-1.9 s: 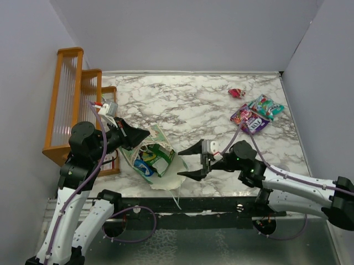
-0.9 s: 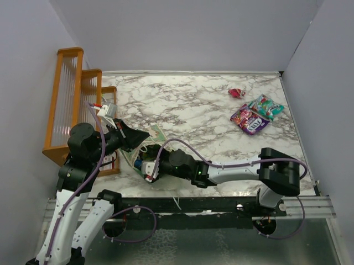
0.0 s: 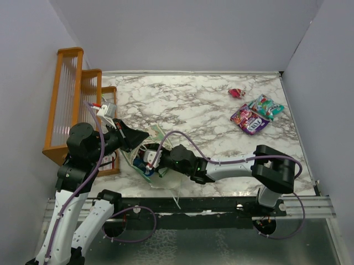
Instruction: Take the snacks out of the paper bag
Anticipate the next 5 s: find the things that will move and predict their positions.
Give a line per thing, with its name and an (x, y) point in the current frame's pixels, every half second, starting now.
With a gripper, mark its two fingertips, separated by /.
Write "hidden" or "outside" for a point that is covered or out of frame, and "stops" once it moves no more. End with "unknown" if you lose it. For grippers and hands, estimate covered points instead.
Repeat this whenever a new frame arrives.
green snack packet: (160, 165) (162, 162) (166, 167) (191, 144) (213, 134) (217, 120) (219, 105) (222, 106) stops
robot's right gripper: (149, 151)/(150, 149) (155, 155)/(155, 154) (164, 158)/(164, 156) (193, 138)/(194, 136) (220, 123)/(221, 122) (215, 97)/(215, 98) (230, 99)/(231, 99) (229, 97)/(237, 102) (219, 114)/(230, 116) (205, 137)/(212, 134) (180, 161)/(181, 145)

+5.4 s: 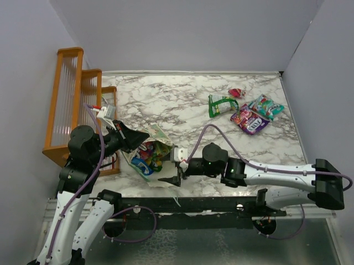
green patterned paper bag: (155, 156) (154, 156) (152, 154) (152, 153) stops
purple Fox's candy packet: (146, 151) (146, 151) (145, 150) (144, 150) (145, 150) (145, 150) (143, 151) (143, 153) (145, 156) (148, 159) (155, 160)
yellow-green Fox's candy packet: (159, 156) hidden hidden hidden (158, 149) hidden hidden hidden hidden hidden (151, 148)
robot's right gripper: (158, 178)/(159, 160) (153, 166)/(152, 150) (146, 158)/(144, 143) (146, 149)/(146, 146) (148, 151)/(148, 150) (153, 156)/(153, 145) (147, 154)/(144, 140) (145, 146)/(145, 144) (151, 149)/(151, 148) (159, 155)/(159, 154) (173, 156)/(173, 155)

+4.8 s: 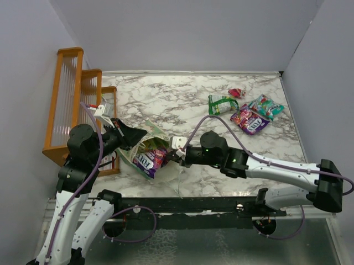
green patterned paper bag: (150, 152) (150, 152) (151, 152) (152, 152) (152, 152) (154, 154) (156, 156) stops
purple Fox's candy packet: (150, 161) (169, 157) (195, 135) (213, 117) hidden hidden (232, 134) stops
small blue snack packet: hidden (148, 164) (147, 164) (147, 163) (147, 163) (149, 166) (150, 169) (151, 170) (152, 170) (152, 172) hidden
yellow-green Fox's candy packet: (153, 148) (151, 149) (152, 150) (153, 150) (153, 150) (154, 153) (155, 156) (155, 156) (154, 156) hidden hidden
robot's left gripper: (146, 130)/(146, 130) (143, 130)/(143, 130) (142, 129)/(142, 129) (143, 129)/(143, 129) (143, 129)/(143, 129) (152, 137)/(152, 137) (155, 145)/(155, 145) (155, 145)/(155, 145) (156, 149)/(156, 149) (154, 149)/(154, 149) (153, 147)/(153, 147)
robot's right gripper: (164, 158)/(164, 157) (187, 154)/(187, 153) (215, 126)/(216, 126) (229, 123)/(230, 123) (235, 135)/(235, 135) (227, 135)/(239, 134) (202, 139)/(213, 129) (176, 185)/(175, 166) (164, 181)/(158, 166) (153, 179)/(146, 166) (147, 174)/(145, 169)

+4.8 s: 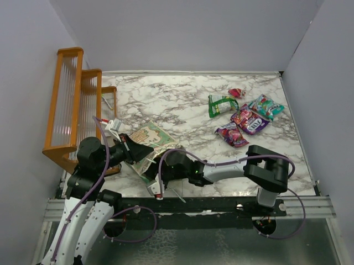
small blue snack packet: hidden (159, 172) (164, 168) (184, 157) (205, 138) (214, 140) (215, 141) (217, 142) stops
robot's left gripper: (153, 148)/(153, 148) (153, 146)/(153, 146) (151, 145)/(151, 145) (147, 143)/(147, 143) (143, 143)/(143, 143) (143, 141)/(143, 141) (143, 141)/(143, 141) (147, 145)/(147, 145) (148, 149)/(148, 149) (150, 160)/(150, 160) (145, 161)/(145, 161)
robot's right gripper: (148, 176)/(144, 168) (153, 172)/(153, 169) (161, 166)/(161, 163) (183, 154)/(184, 150) (206, 132)/(209, 131) (213, 136)/(215, 135) (217, 136)/(221, 137) (218, 133)/(235, 135) (194, 153)/(203, 139) (171, 197)/(167, 177) (153, 182)/(151, 168)

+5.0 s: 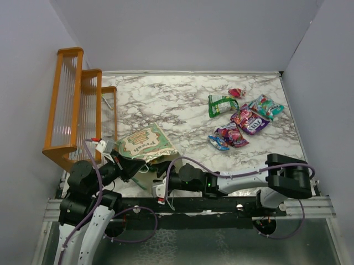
green patterned paper bag: (150, 158) (149, 158) (147, 157) (145, 153) (146, 152) (150, 153) stops
robot's right gripper: (152, 181)/(150, 167) (148, 172)/(147, 160) (145, 166)/(145, 153) (139, 159)/(140, 146) (138, 153)/(138, 152) (151, 158)/(151, 158) (159, 168)/(159, 166) (160, 171)/(159, 160) (160, 166)/(154, 157) (153, 160)/(152, 159) (157, 163)/(157, 162)

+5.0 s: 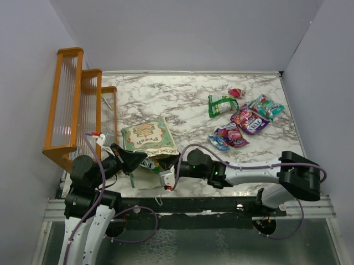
yellow-green Fox's candy packet: (152, 162) (162, 173) (187, 155) (193, 113) hidden (204, 116) stops
robot's left gripper: (147, 153)/(147, 153) (144, 147)/(144, 147) (140, 146)/(140, 146) (140, 146)/(140, 146) (140, 147)/(140, 147) (140, 147)/(140, 147) (146, 146)/(146, 146) (151, 144)/(151, 144) (153, 138)/(153, 138) (152, 142)/(152, 142) (152, 145)/(152, 145)
robot's right gripper: (157, 163)/(157, 162) (171, 181)/(171, 180) (211, 148)/(212, 146) (197, 113)/(197, 112) (190, 115)/(191, 115) (197, 111)/(198, 110) (190, 121)/(204, 114) (186, 167)/(192, 149) (175, 196)/(169, 173) (154, 182)/(151, 165) (171, 167)/(170, 151)

